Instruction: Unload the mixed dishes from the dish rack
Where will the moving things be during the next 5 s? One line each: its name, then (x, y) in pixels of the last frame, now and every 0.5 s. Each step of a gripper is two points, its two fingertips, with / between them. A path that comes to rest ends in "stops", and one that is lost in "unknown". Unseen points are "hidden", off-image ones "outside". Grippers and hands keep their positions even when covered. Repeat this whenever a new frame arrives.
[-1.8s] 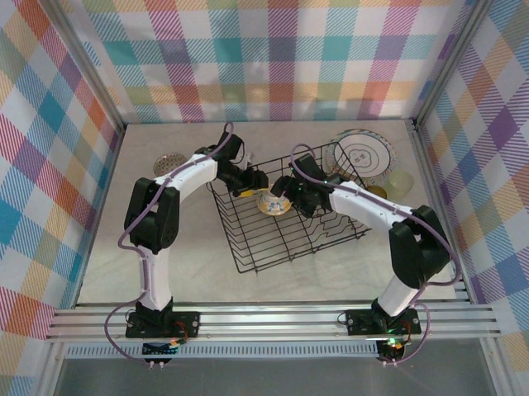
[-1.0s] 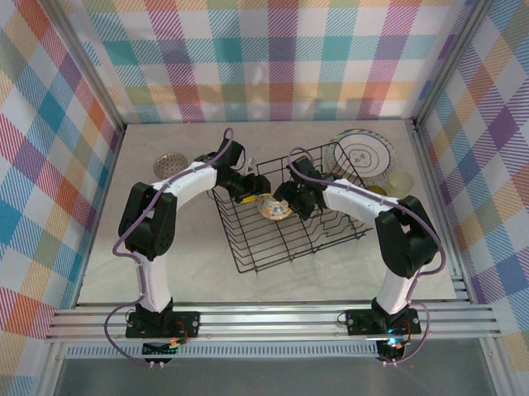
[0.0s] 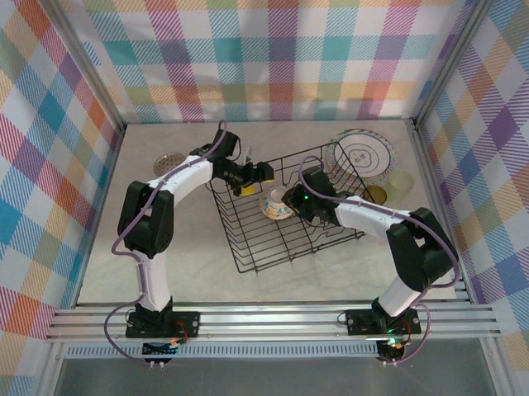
black wire dish rack: (288, 207) (287, 205) (287, 205) (288, 205) (293, 208) (298, 211) (297, 211) (295, 210) (294, 208) (293, 207) (291, 204)
robot's left gripper: (256, 190)/(274, 181) (256, 194)/(274, 184) (260, 193)/(277, 182) (261, 193)/(278, 182) (261, 195)/(278, 184) (262, 195)/(279, 185) (262, 195)/(279, 184) (260, 195)/(278, 183) (259, 195)/(277, 183) (264, 193)/(279, 181) (267, 190)/(276, 180)
robot's right gripper: (286, 200)/(291, 205) (287, 200)/(290, 204) (287, 199)/(289, 201) (285, 196)/(290, 202) (285, 196)/(297, 207) (284, 202)/(298, 214) (288, 203)/(294, 209) (290, 200)/(295, 205) stops

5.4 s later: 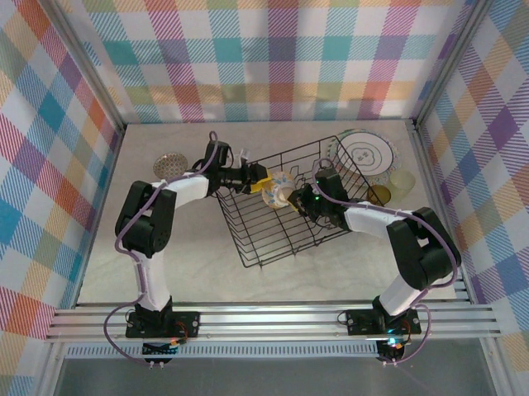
small floral patterned bowl: (279, 190) (279, 190) (279, 191) (277, 192) (276, 199) (273, 201) (264, 181) (245, 159) (204, 146) (168, 150) (166, 154)
robot's left gripper: (267, 185)/(273, 178) (267, 187)/(272, 183) (268, 189)/(272, 187) (269, 190)/(271, 189) (279, 204)/(280, 203) (278, 199)/(279, 198) (263, 176)/(263, 175) (251, 165)/(252, 165) (204, 134)/(204, 134) (178, 146)/(178, 146) (175, 151)/(175, 151)
robot's right gripper: (290, 201)/(292, 203) (290, 203)/(292, 205) (290, 203)/(292, 206) (288, 203)/(290, 206) (287, 197)/(289, 200) (287, 197)/(290, 200) (284, 188)/(291, 194) (287, 185)/(294, 191) (287, 187)/(303, 194) (284, 201)/(306, 203) (285, 213)/(305, 213)

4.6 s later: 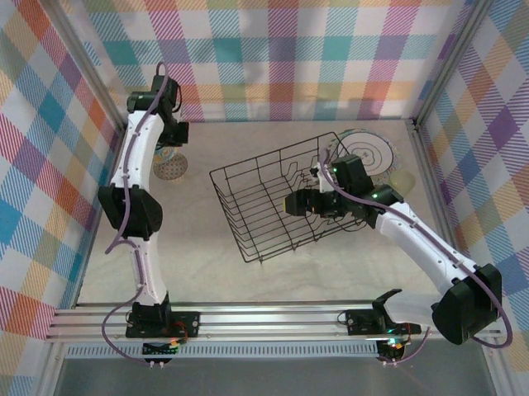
small floral patterned bowl: (164, 150) (167, 155) (169, 161) (169, 163) (169, 164) (168, 164) (168, 164) (168, 164) hidden hidden hidden
black wire dish rack: (288, 197) (288, 197) (288, 197) (288, 197) (288, 197) (288, 197) (288, 197) (287, 197) (285, 192) (275, 174) (271, 168)
robot's left gripper: (176, 144)/(176, 144) (175, 152)/(175, 152) (177, 156)/(178, 156) (178, 162)/(178, 162) (181, 166)/(181, 166) (174, 163)/(187, 168) (171, 144)/(200, 149) (176, 156)/(206, 151) (176, 162)/(205, 156) (180, 163)/(208, 157) (186, 167)/(213, 161)
robot's right gripper: (285, 207)/(307, 208) (284, 214)/(305, 214) (284, 214)/(305, 215) (285, 217)/(306, 218) (286, 218)/(307, 219) (290, 216)/(313, 217) (328, 205)/(354, 217) (334, 212)/(353, 231) (315, 222)/(322, 232) (284, 207)/(288, 215) (276, 185)/(292, 208)

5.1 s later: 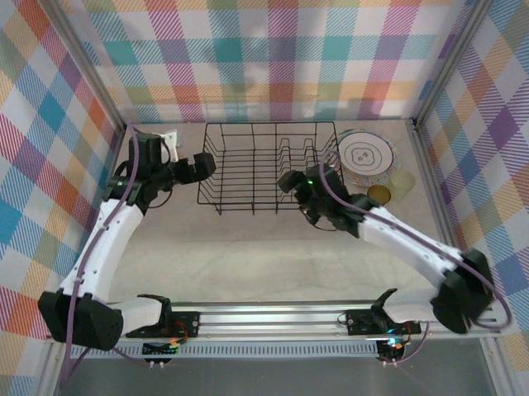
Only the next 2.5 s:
robot's left gripper: (185, 168)/(212, 162) (162, 197)/(190, 186) (147, 211)/(176, 200) (152, 205)/(180, 196) (159, 200)/(187, 195) (162, 200)/(190, 195)
robot's right gripper: (282, 183)/(300, 205) (345, 196)/(376, 200) (362, 196)/(390, 203) (359, 189)/(387, 193) (356, 185)/(383, 187) (354, 183)/(381, 184)

